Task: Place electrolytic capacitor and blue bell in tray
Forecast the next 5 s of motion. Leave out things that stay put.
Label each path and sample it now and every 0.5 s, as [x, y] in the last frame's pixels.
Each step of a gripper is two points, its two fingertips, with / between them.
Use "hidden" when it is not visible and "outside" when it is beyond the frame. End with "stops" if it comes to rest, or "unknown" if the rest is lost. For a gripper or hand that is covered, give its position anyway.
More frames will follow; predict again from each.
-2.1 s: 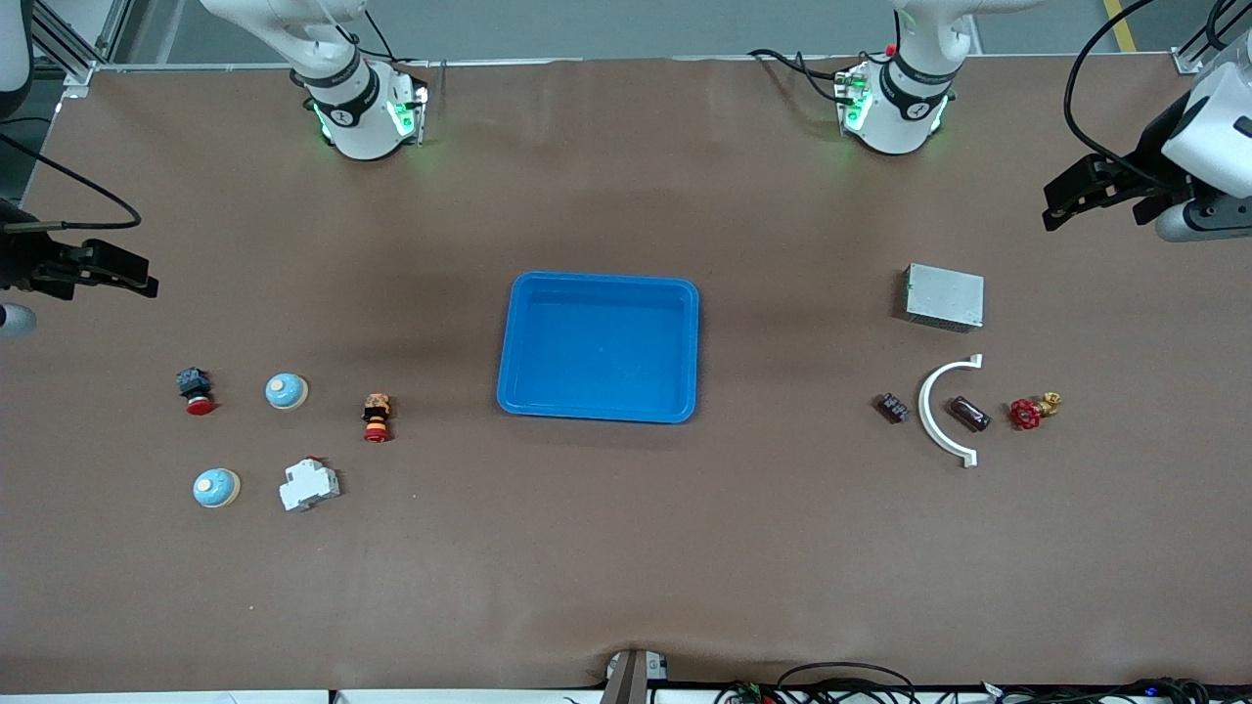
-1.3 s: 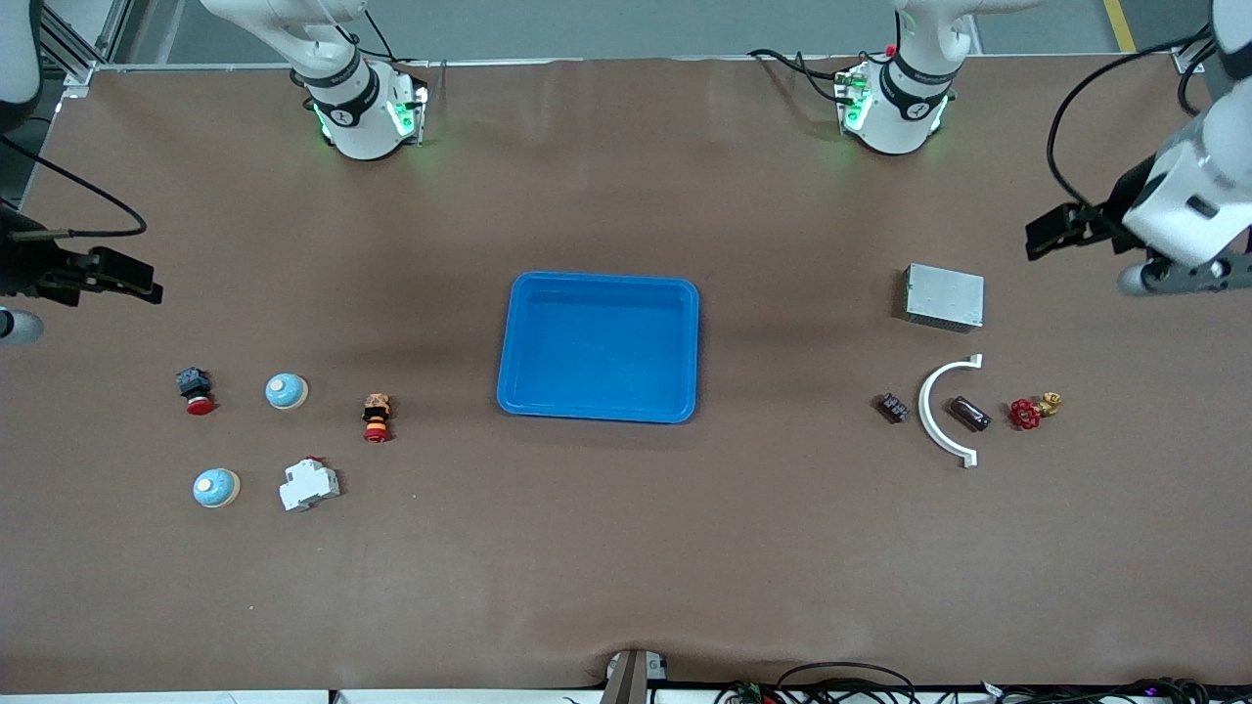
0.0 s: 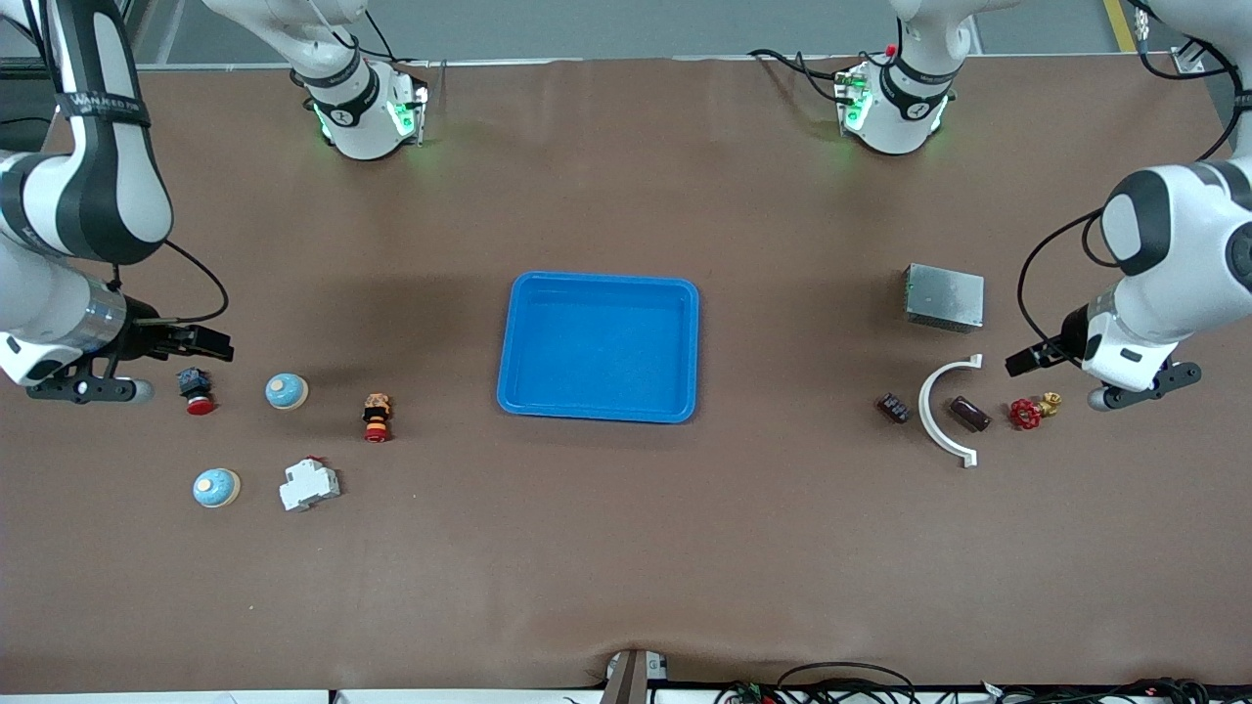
blue dome bell: [286, 391] [286, 391] [286, 391] [286, 391] [286, 391] [286, 389] [286, 384] [332, 352] [447, 314] hidden hidden
dark brown cylindrical capacitor: [968, 413] [968, 413] [968, 413] [971, 414] [975, 417] [932, 407] [857, 388] [760, 371] [678, 368] hidden hidden
robot's left gripper: [1012, 371]/[1060, 354] [985, 402]/[1014, 379] [970, 417]/[990, 397] [959, 424]/[977, 405] [964, 425]/[975, 413] [956, 417]/[969, 406] [862, 399]/[874, 385] [751, 376]/[762, 362] [677, 372]/[687, 358] [649, 352]/[659, 338] [650, 333]/[659, 319]
robot's right gripper: [168, 354]/[228, 355] [206, 383]/[261, 383] [232, 387]/[283, 386] [247, 384]/[296, 383] [255, 388]/[303, 387] [268, 392]/[301, 391] [269, 388]/[303, 386] [301, 349]/[339, 353] [433, 305]/[470, 316] [517, 298]/[551, 310] [535, 305]/[568, 317]

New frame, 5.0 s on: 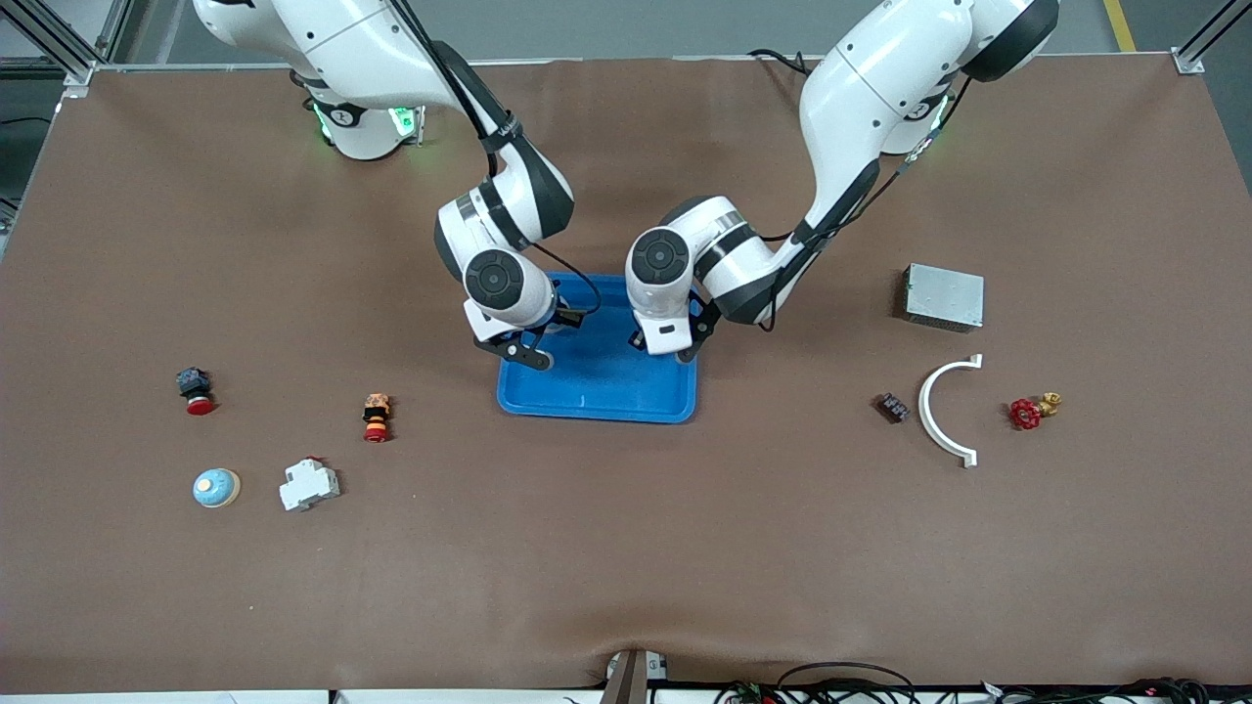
small black capacitor: [890, 407] [890, 407] [890, 407] [890, 407] [890, 407] [890, 407] [890, 407] [890, 407] [848, 399] [802, 391] [755, 383]
robot's left gripper: [651, 333]/[660, 319] [657, 346]/[679, 310] [735, 366]/[763, 318] [833, 382]/[866, 335] [878, 401]/[907, 357] [875, 420]/[902, 378] [881, 420]/[907, 380] [895, 411]/[905, 396] [871, 410]/[880, 395] [826, 399]/[834, 383] [748, 393]/[756, 376]
robot's right gripper: [536, 305]/[568, 317] [538, 308]/[570, 320] [535, 304]/[579, 319] [514, 294]/[565, 308] [388, 322]/[453, 322] [243, 389]/[312, 368] [136, 444]/[202, 411] [137, 495]/[194, 457] [161, 510]/[213, 471] [178, 504]/[226, 466] [189, 508]/[236, 471]

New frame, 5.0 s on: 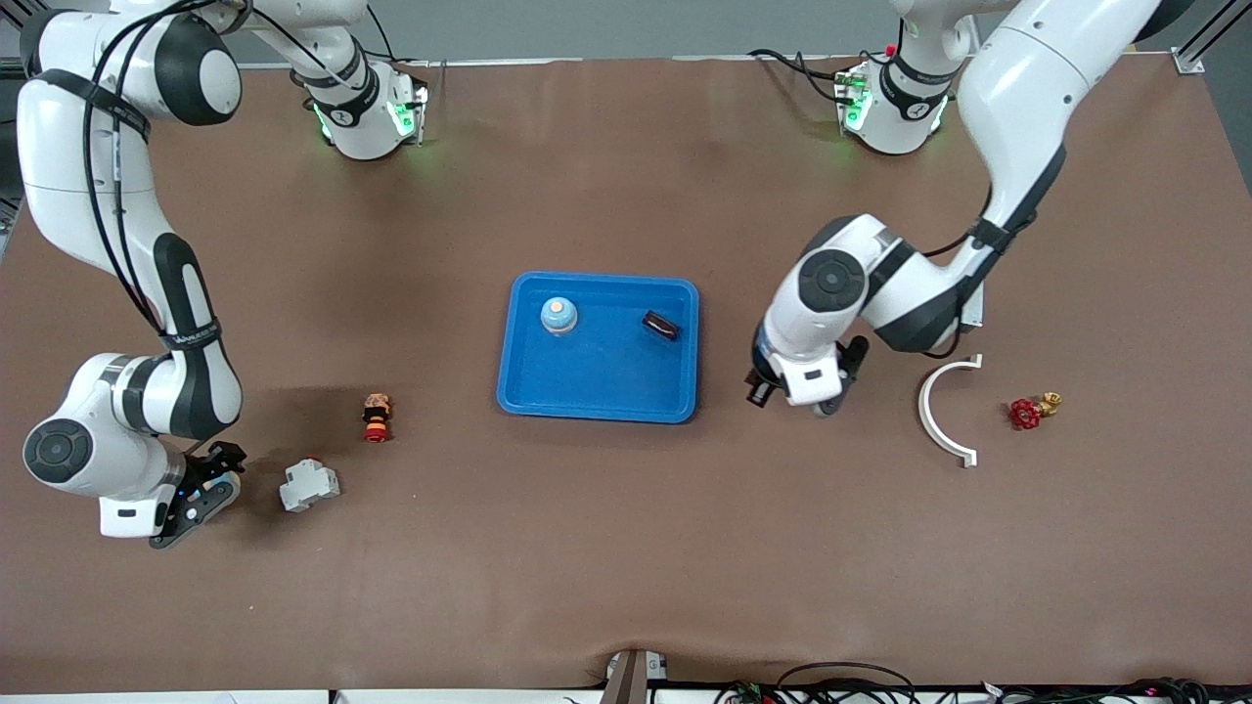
blue dome bell: hidden hidden hidden hidden [315, 407] [370, 387] hidden hidden hidden hidden hidden
small black capacitor: [759, 383] [694, 381] [665, 381] stops
robot's left gripper: [754, 393]/[763, 376] [673, 387]/[682, 370] [663, 383]/[672, 367] [664, 382]/[673, 367] [656, 391]/[676, 357] [701, 417]/[726, 369] [780, 420]/[816, 370] [841, 420]/[888, 375] [881, 418]/[934, 380] [897, 416]/[953, 381] [881, 414]/[936, 382]
robot's right gripper: [189, 507]/[236, 470] [198, 505]/[237, 475] [202, 505]/[235, 479] [216, 492]/[249, 468] [257, 439]/[296, 423] [367, 392]/[408, 387] [483, 359]/[523, 361] [519, 360]/[556, 363] stops

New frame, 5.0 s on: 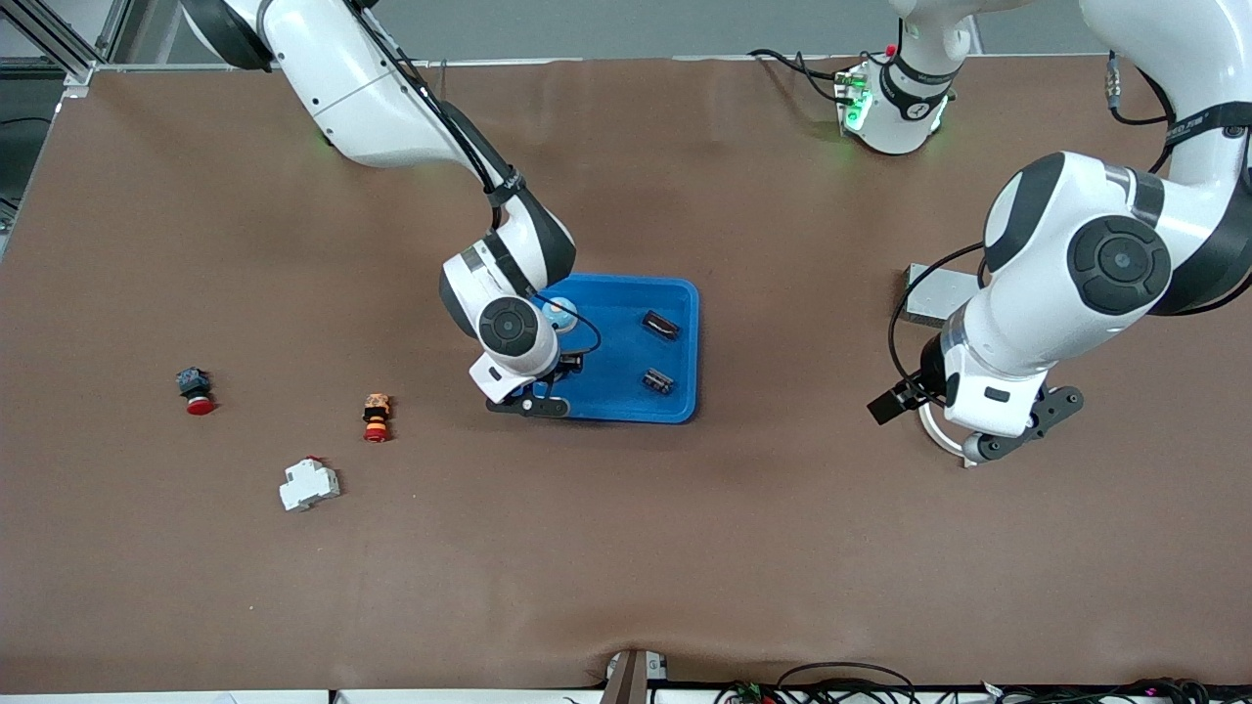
robot's left gripper: [881, 414]/[936, 381] [836, 406]/[891, 378] [774, 401]/[826, 371] [830, 410]/[885, 380] [912, 398]/[971, 367] [1013, 350]/[1091, 337] [1080, 281]/[1172, 277] [1078, 237]/[1165, 239] [1039, 222]/[1124, 222] [1051, 223]/[1135, 222] [1051, 228]/[1136, 228]
robot's right gripper: [528, 365]/[564, 367] [513, 350]/[566, 353] [441, 289]/[504, 293] [261, 260]/[333, 259] [128, 272]/[202, 272] [86, 301]/[164, 303] [71, 293]/[154, 291] [41, 283]/[121, 278] [52, 283]/[132, 277] [46, 281]/[126, 276] [61, 283]/[142, 276]

